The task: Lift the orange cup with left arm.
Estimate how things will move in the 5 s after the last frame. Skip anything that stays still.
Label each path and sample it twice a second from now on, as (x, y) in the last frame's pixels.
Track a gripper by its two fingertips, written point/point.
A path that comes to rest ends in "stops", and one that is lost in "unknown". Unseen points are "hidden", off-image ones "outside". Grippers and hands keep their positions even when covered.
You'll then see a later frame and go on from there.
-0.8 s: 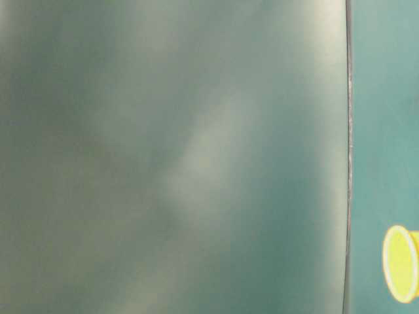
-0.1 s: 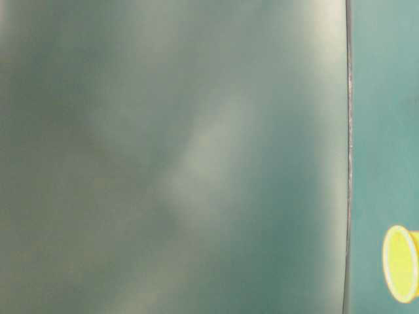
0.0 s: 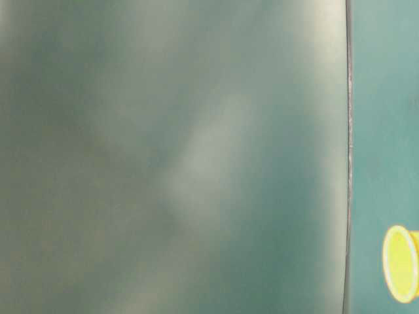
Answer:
orange cup: (411, 264) (411, 264) (411, 264) (411, 264) (411, 264) (411, 264) (411, 264) (411, 264) (412, 263) (408, 259) (399, 254)
black robot gripper: outside outside outside outside outside (418, 309)/(416, 294) (418, 298)/(416, 284) (418, 277)/(418, 265) (418, 267)/(418, 259) (418, 261)/(417, 256) (418, 252)/(409, 249)

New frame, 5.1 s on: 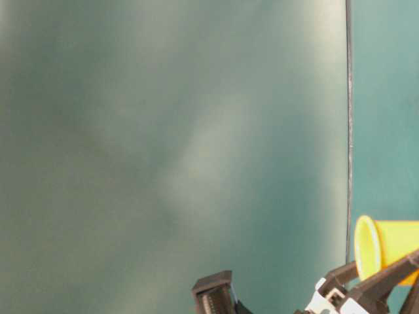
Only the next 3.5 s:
orange cup: (395, 253) (384, 249) (369, 245) (353, 246) (341, 251) (329, 256) stops
black robot gripper: (418, 251)/(405, 248) (416, 244)/(393, 242) (403, 239)/(377, 238) (385, 240)/(361, 240) (371, 245)/(350, 245) (358, 250)/(339, 249) stops

